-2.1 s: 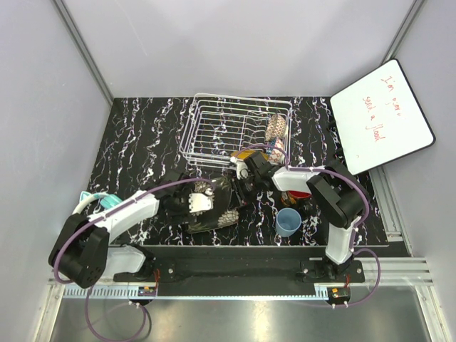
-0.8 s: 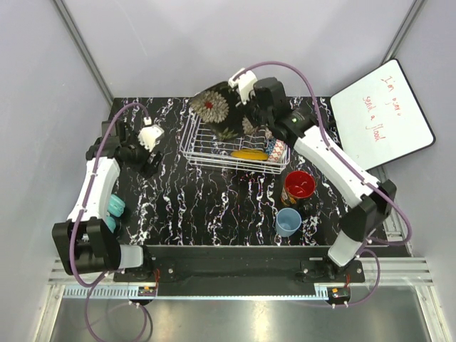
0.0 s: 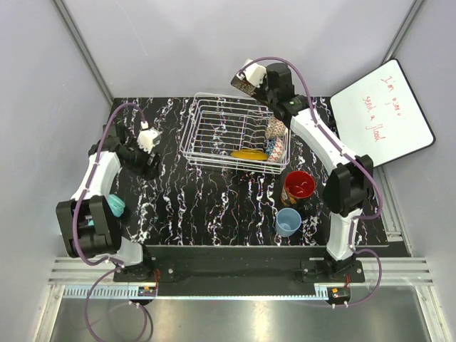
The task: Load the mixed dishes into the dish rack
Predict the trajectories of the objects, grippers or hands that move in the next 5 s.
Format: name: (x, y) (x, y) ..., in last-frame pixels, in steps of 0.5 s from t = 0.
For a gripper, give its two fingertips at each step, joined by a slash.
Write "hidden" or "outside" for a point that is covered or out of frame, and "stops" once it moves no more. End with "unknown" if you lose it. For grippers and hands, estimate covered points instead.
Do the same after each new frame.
black floral square plate: (254, 90) (257, 97) (259, 110) (257, 112) (254, 116) (254, 119) (252, 122) stops
white wire dish rack: (237, 133) (237, 133) (237, 133) (236, 133) (236, 133) (236, 138) (235, 143) stops
yellow plate: (249, 155) (249, 155) (249, 155) (249, 154) (248, 155) (248, 160) (250, 165) stops
brown patterned bowl: (276, 128) (276, 128) (276, 128) (276, 128) hidden hidden (269, 134) stops
robot's left gripper: (144, 166)/(159, 175) (147, 165)/(160, 172) (163, 132)/(176, 137) (173, 132)/(186, 135) (175, 132)/(187, 136) (179, 152)/(192, 158) (175, 161)/(189, 168) (155, 124)/(173, 133) (157, 130)/(174, 138) (159, 135)/(175, 143) (159, 137)/(176, 145)
robot's right gripper: (278, 80)/(278, 80) (281, 85)/(281, 85) (280, 98)/(280, 98) (267, 103)/(269, 98) (261, 116)/(267, 106) (268, 112)/(288, 96) (279, 143)/(304, 140) (300, 185)/(323, 190) (302, 186)/(325, 190) (283, 182)/(305, 181) (278, 193)/(297, 191)

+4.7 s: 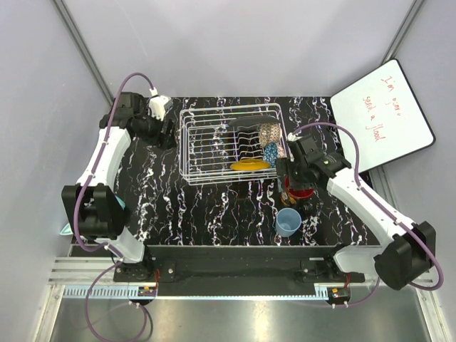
black skull mug with red interior: (298, 188) (298, 188) (302, 188) (306, 172) (284, 103) (255, 83) (244, 78) (242, 75) (242, 71) (204, 72) (202, 104)
light blue cup: (288, 222) (288, 222) (264, 232) (245, 242) (247, 249) stops
robot's left gripper: (159, 137)/(176, 145) (159, 137)/(176, 145) (159, 134)/(175, 143) (170, 115)/(186, 124) (197, 107)/(204, 109) (215, 116)/(218, 115) (229, 109)/(232, 108) (239, 104)/(243, 103) (239, 103)/(240, 102) (199, 98)/(201, 97) (197, 127)/(199, 126)
robot's right gripper: (280, 188)/(301, 186) (280, 198)/(294, 196) (288, 198)/(290, 197) (293, 171)/(295, 171) (271, 98)/(273, 98) (251, 78)/(251, 78) (244, 70)/(244, 71) (242, 72)/(242, 73) (242, 72)/(242, 72) (244, 89)/(244, 92) (258, 86)/(257, 91)

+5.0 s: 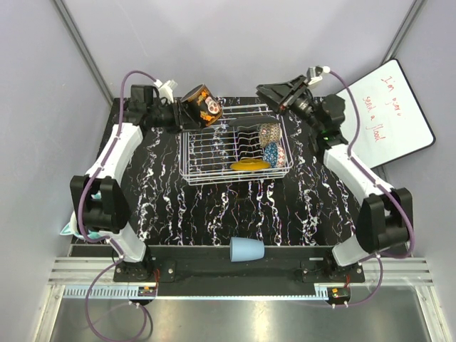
black skull mug with red interior: (202, 106) (200, 110) (204, 121) (208, 131) (211, 137) stops
light blue cup: (247, 249) (247, 249) (247, 249) (247, 249) (247, 249) (247, 249) (247, 249) (249, 249) (259, 255) (240, 238) (253, 156)
robot's left gripper: (197, 127)/(199, 126) (192, 132)/(195, 132) (196, 147)/(198, 148) (199, 148)/(202, 149) (197, 150)/(208, 155) (176, 126)/(195, 137) (173, 139)/(191, 147) (174, 138)/(192, 145) (175, 137)/(193, 144) (171, 134)/(189, 141) (177, 114)/(184, 115)
robot's right gripper: (258, 86)/(257, 91) (265, 95)/(265, 99) (271, 101)/(271, 105) (274, 105)/(274, 109) (274, 108)/(278, 113) (249, 197)/(268, 188) (228, 232)/(242, 214) (229, 244)/(241, 226) (249, 245)/(254, 238) (249, 231)/(249, 231) (284, 139)/(284, 139)

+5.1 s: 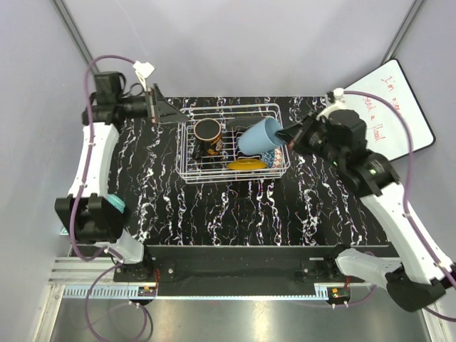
light blue cup: (260, 137) (230, 117) (225, 109) (221, 104) (217, 101) (202, 104) (214, 151) (210, 157) (205, 156) (202, 159) (201, 160)
robot's left gripper: (184, 118)/(189, 117) (203, 128)/(204, 127) (209, 116)/(213, 118) (218, 111)/(222, 113) (218, 109)/(221, 109) (196, 107)/(204, 113) (207, 152)/(214, 159) (199, 156)/(208, 165) (192, 150)/(202, 162) (192, 150)/(204, 167) (192, 147)/(204, 165)
robot's right gripper: (277, 133)/(277, 133) (244, 120)/(244, 120) (234, 114)/(234, 114) (228, 110)/(228, 110) (223, 106)/(223, 106) (264, 118)/(267, 136) (276, 127)/(283, 142) (281, 132)/(290, 146) (284, 136)/(293, 150) stops

